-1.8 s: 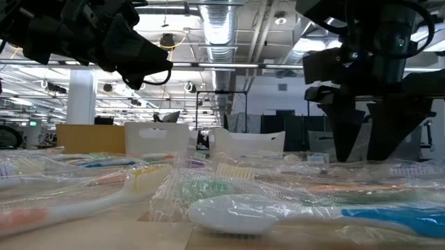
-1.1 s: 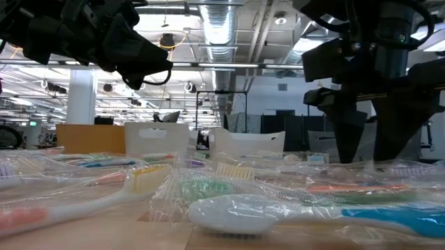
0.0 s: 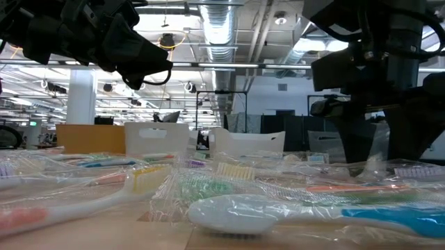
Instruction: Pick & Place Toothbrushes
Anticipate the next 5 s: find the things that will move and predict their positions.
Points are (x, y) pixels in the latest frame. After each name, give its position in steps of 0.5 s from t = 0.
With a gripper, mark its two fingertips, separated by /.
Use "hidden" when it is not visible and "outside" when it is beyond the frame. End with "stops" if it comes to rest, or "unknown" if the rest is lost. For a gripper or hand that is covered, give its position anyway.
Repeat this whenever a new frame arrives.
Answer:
wrapped orange toothbrush: (373, 169) (373, 169) (372, 169) (372, 170) (345, 125) (318, 79) (286, 41) (260, 33) (256, 28) (246, 23) (226, 19)
robot's left gripper: (172, 65)/(167, 57) (172, 65)/(167, 57) (172, 65)/(167, 57) (172, 65)/(167, 57) (172, 65)/(167, 57) (172, 65)/(167, 57) (167, 45)/(158, 41) (204, 55)/(198, 51) (214, 50)/(206, 44) (215, 46)/(202, 41) (222, 32)/(204, 21)
robot's right gripper: (392, 194)/(356, 185) (395, 195)/(356, 186) (396, 195)/(362, 189) (376, 191)/(371, 190) (368, 184)/(365, 183) (348, 126)/(345, 126) outside outside outside outside outside

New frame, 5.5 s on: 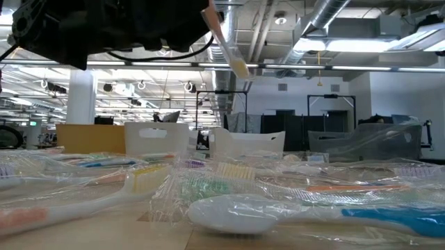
wrapped orange toothbrush: (214, 24) (212, 23) (210, 25) (212, 29) (213, 39) (203, 44) (182, 38) (158, 47) (133, 73) (108, 101) (95, 117)
robot's left gripper: (222, 15)/(206, 0) (222, 6)/outside (218, 4)/outside (215, 8)/(214, 7) (218, 8)/(217, 7) (219, 38)/(218, 38) (191, 21)/(191, 20) (169, 46)/(169, 46) (135, 76)/(136, 76) (116, 107)/(116, 107) (102, 120)/(102, 120)
robot's right gripper: outside outside outside outside outside outside outside (331, 24)/(313, 30) (322, 52)/(308, 54) stops

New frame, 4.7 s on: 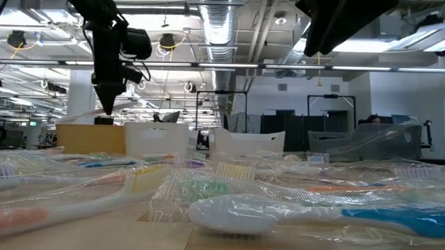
wrapped orange toothbrush: (97, 112) (94, 121) hidden hidden hidden hidden hidden hidden hidden hidden hidden
robot's left gripper: (108, 113)/(109, 114) (102, 122)/(102, 122) (102, 125)/(103, 126) (102, 124)/(103, 127) (102, 123)/(105, 127) (108, 122)/(112, 125) (127, 102)/(132, 103) (163, 67)/(165, 61) (165, 72)/(166, 65) (165, 76)/(166, 69) (165, 76)/(166, 69)
robot's right gripper: (322, 52)/(308, 54) (320, 50)/(306, 52) (320, 50)/(306, 52) (320, 50)/(306, 52) (322, 52)/(308, 54) (322, 101)/(308, 100) (304, 135)/(295, 131) (303, 150)/(292, 145) (298, 175)/(288, 168) (298, 189)/(286, 185) (299, 191)/(288, 186)

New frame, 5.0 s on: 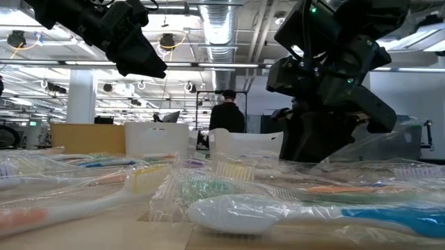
wrapped purple toothbrush: (256, 167) (256, 167) (256, 167) (256, 166) (251, 74) (265, 12) (246, 7) (241, 9) (229, 24) (209, 38) (175, 39)
robot's left gripper: (165, 76)/(166, 69) (165, 75)/(166, 69) (166, 75)/(167, 68) (166, 74)/(167, 67) (177, 69)/(177, 61) (205, 36)/(202, 25) outside outside outside (206, 20)/(206, 19) (180, 38)/(181, 37)
robot's right gripper: (299, 191)/(288, 186) (301, 192)/(290, 188) (301, 193)/(291, 189) (295, 189)/(294, 188) (279, 91)/(279, 91) outside (247, 20)/(247, 21) (246, 19)/(246, 19) (248, 16)/(248, 22) outside/(260, 1) (255, 10)/(256, 14)

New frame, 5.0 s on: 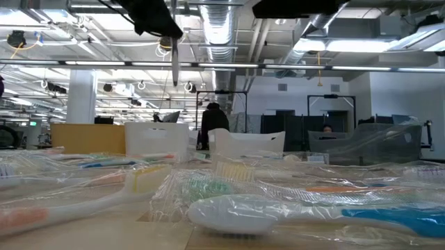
wrapped purple toothbrush: (175, 39) (175, 69) (171, 92) (169, 104) (171, 110) hidden hidden hidden hidden hidden hidden
robot's left gripper: (180, 38)/(181, 37) (184, 77)/(185, 77) (178, 94)/(179, 94) (171, 109)/(172, 108) (169, 119)/(171, 119) (170, 119)/(173, 118) (168, 118)/(173, 117) (191, 79)/(195, 75) (185, 40)/(181, 28) (151, 49)/(139, 34) (153, 43)/(141, 29)
robot's right gripper: (255, 10)/(256, 14) (256, 22)/(257, 24) (258, 26)/(258, 28) (257, 28)/(258, 30) (257, 28)/(258, 30) (259, 31)/(259, 33) (267, 42)/(265, 42) (295, 61)/(285, 68) outside/(289, 16) outside outside/(307, 21)

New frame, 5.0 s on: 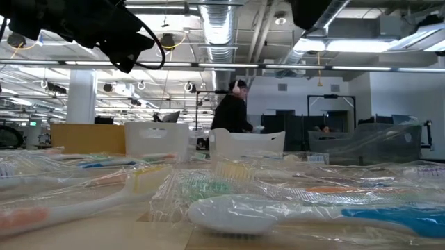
wrapped green toothbrush: (327, 196) (327, 196) (327, 196) (327, 196) (329, 197) (330, 194) (330, 194) (332, 164) (334, 115) (336, 49) (337, 10)
wrapped blue toothbrush: (337, 216) (337, 216) (337, 216) (337, 216) (334, 217) (327, 210) (324, 217) stops
robot's left gripper: (153, 43)/(141, 29) (145, 38)/(131, 22) (116, 6)/outside outside outside outside outside (78, 14)/outside (77, 11)/outside (84, 13)/outside outside
robot's right gripper: outside/(307, 21) outside/(277, 4) (248, 57)/(231, 83) (263, 138)/(239, 138) (283, 213)/(249, 184) (271, 214)/(247, 190) (257, 200)/(256, 199) (266, 194)/(266, 194) (265, 68)/(265, 68) outside (325, 30)/(325, 30)

